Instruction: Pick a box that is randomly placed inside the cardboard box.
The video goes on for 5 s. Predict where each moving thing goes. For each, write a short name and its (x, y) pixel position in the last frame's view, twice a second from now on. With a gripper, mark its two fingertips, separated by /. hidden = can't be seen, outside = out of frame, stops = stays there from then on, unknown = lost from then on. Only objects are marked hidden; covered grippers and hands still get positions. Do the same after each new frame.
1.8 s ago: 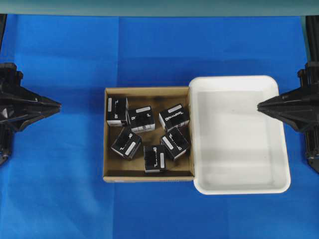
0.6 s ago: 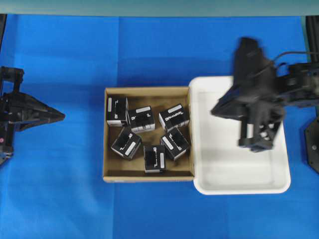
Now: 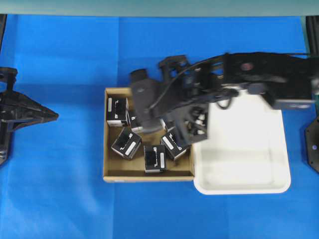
small black box: (126, 143) (126, 143) (126, 143) (126, 143) (126, 143) (125, 140) (124, 135) (123, 130) (150, 92) (186, 82) (210, 80)
robot's left gripper: (58, 116)/(58, 116) (51, 115)/(51, 115) stops
robot's right gripper: (158, 113)/(158, 112) (136, 125)/(136, 124) (131, 132)/(127, 126) (132, 149)/(110, 123) (135, 158)/(112, 133) (137, 155)/(116, 132) (131, 156)/(116, 139) (125, 149)/(111, 129) (151, 101)/(144, 74) (200, 92)/(196, 66) (211, 87)/(209, 63)

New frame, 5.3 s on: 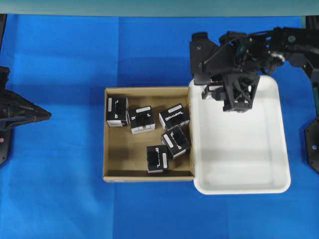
small black box: (213, 87) (211, 95) (211, 95) (212, 96) stops
robot's right gripper: (213, 95)/(212, 72) (208, 103)/(207, 81) (207, 104)/(207, 84) (208, 104)/(208, 85) (208, 106)/(209, 85) (205, 109)/(206, 80) (203, 97)/(207, 64) (204, 88)/(209, 51) (209, 93)/(215, 54) (227, 93)/(233, 51) (237, 93)/(243, 50)

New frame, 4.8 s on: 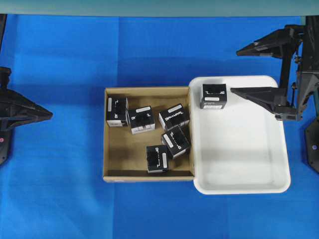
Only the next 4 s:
robot's right gripper: (234, 93)/(240, 50) (240, 93)/(246, 50) (241, 94)/(247, 51) (240, 97)/(246, 54) (240, 98)/(246, 56) (240, 99)/(245, 56) (239, 100)/(244, 57) (239, 99)/(245, 56) (239, 98)/(245, 54)

